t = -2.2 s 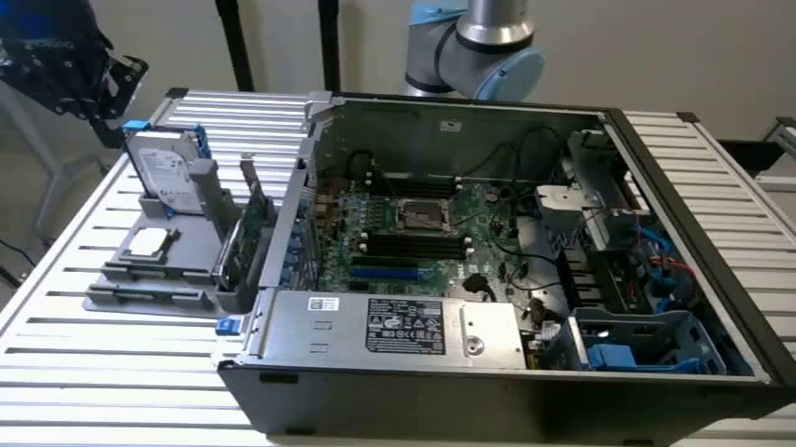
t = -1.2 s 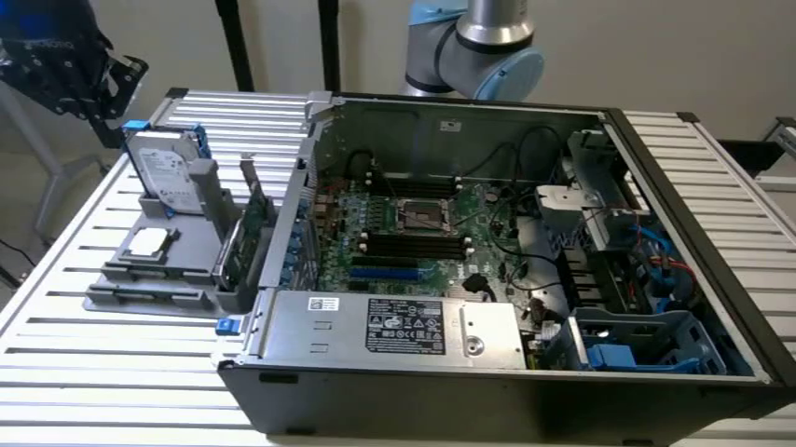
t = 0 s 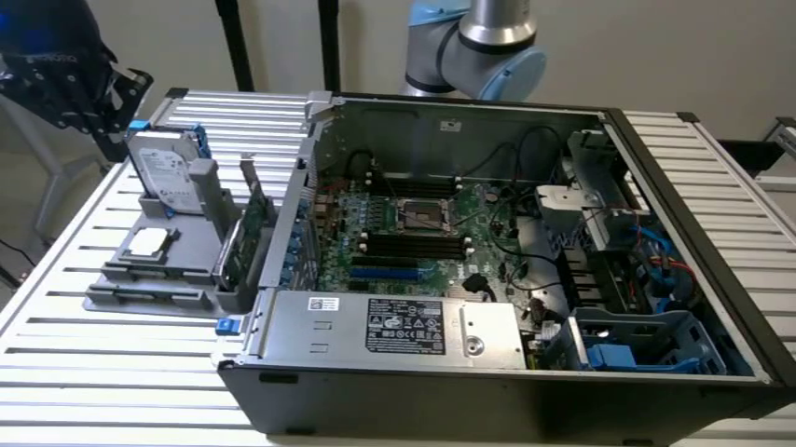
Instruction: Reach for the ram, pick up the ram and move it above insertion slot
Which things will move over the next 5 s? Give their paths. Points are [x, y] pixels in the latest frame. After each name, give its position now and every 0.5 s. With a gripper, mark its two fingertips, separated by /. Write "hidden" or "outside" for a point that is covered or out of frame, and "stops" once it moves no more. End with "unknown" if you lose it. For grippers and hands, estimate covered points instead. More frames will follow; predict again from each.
gripper: [121, 155]/[121, 155] [117, 169]/[117, 169] [114, 183]/[113, 183] [114, 195]/[113, 195] stops

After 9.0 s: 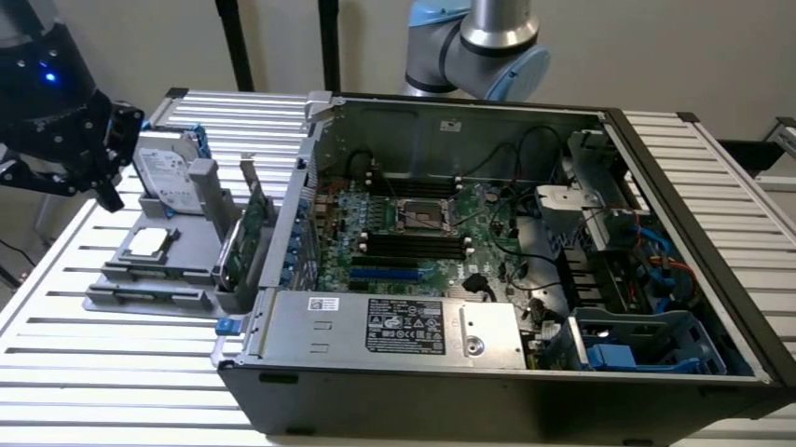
gripper: [113, 207]/[113, 208] [113, 209]/[113, 209] [113, 210]/[113, 210] [113, 211]/[113, 211] [113, 212]/[113, 212] [113, 213]/[113, 213] [114, 213]/[113, 214] [119, 208]/[109, 222] [124, 211]/[111, 230] [128, 217]/[115, 236] [131, 223]/[118, 241]

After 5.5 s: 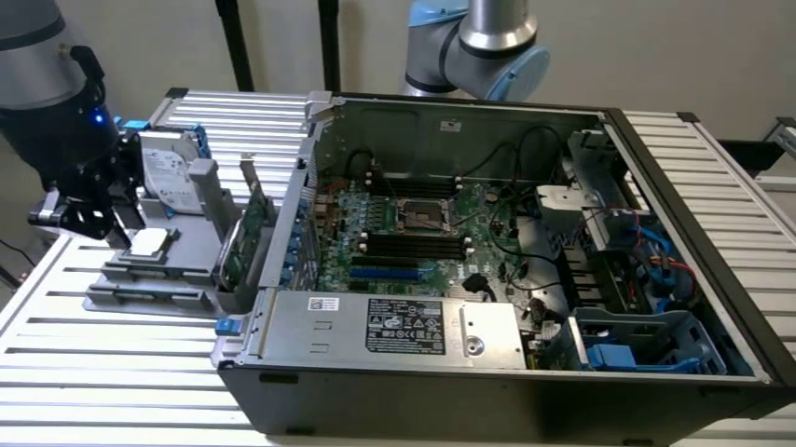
gripper: [134, 228]/[122, 247] [137, 234]/[125, 253] [139, 241]/[128, 260] [141, 248]/[130, 267] [143, 256]/[132, 274] [145, 262]/[134, 281] [147, 268]/[137, 287] [149, 273]/[140, 292] [152, 278]/[143, 296] [154, 282]/[145, 301] [156, 286]/[148, 305]

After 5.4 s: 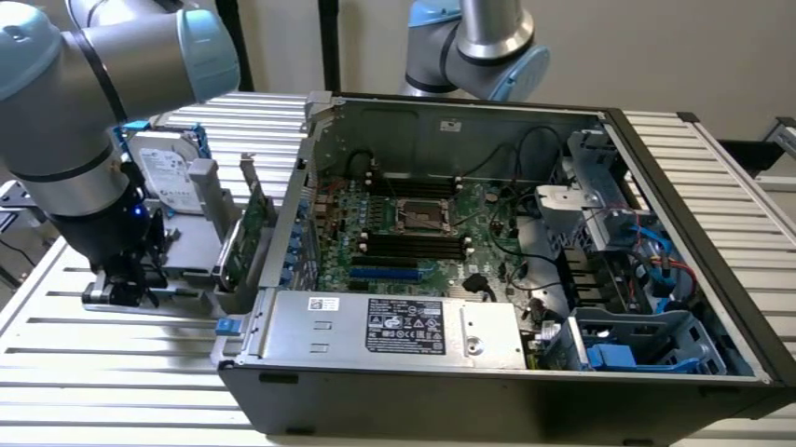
green RAM stick: [147, 296] [147, 296] [147, 296] [147, 296] [147, 296] [147, 296] [147, 296] [143, 290] [138, 284] [133, 275] [126, 264]
gripper: [157, 289]/[149, 308] [157, 290]/[149, 309] [156, 289]/[148, 308] [154, 288]/[146, 306] [153, 291]/[147, 303] [151, 295]/[149, 299] [151, 296]/[150, 298] [150, 294]/[148, 297] [145, 288]/[144, 290] [138, 278]/[136, 280] [131, 266]/[130, 269]

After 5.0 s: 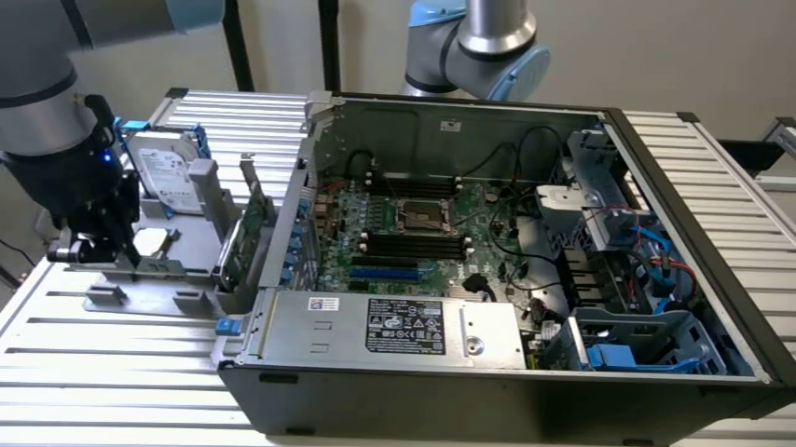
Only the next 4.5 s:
green RAM stick: [126, 264] [124, 252] [129, 240] [136, 227] [149, 211] [162, 194] [178, 181] [200, 176] [226, 176] [241, 175]
gripper: [131, 266]/[130, 269] [127, 254]/[126, 256] [133, 241]/[131, 244] [144, 227]/[143, 230] [157, 212]/[155, 215] [170, 196]/[169, 199] [186, 180]/[185, 182] [210, 176]/[209, 178] [236, 175]/[235, 178] [261, 175]/[261, 178]

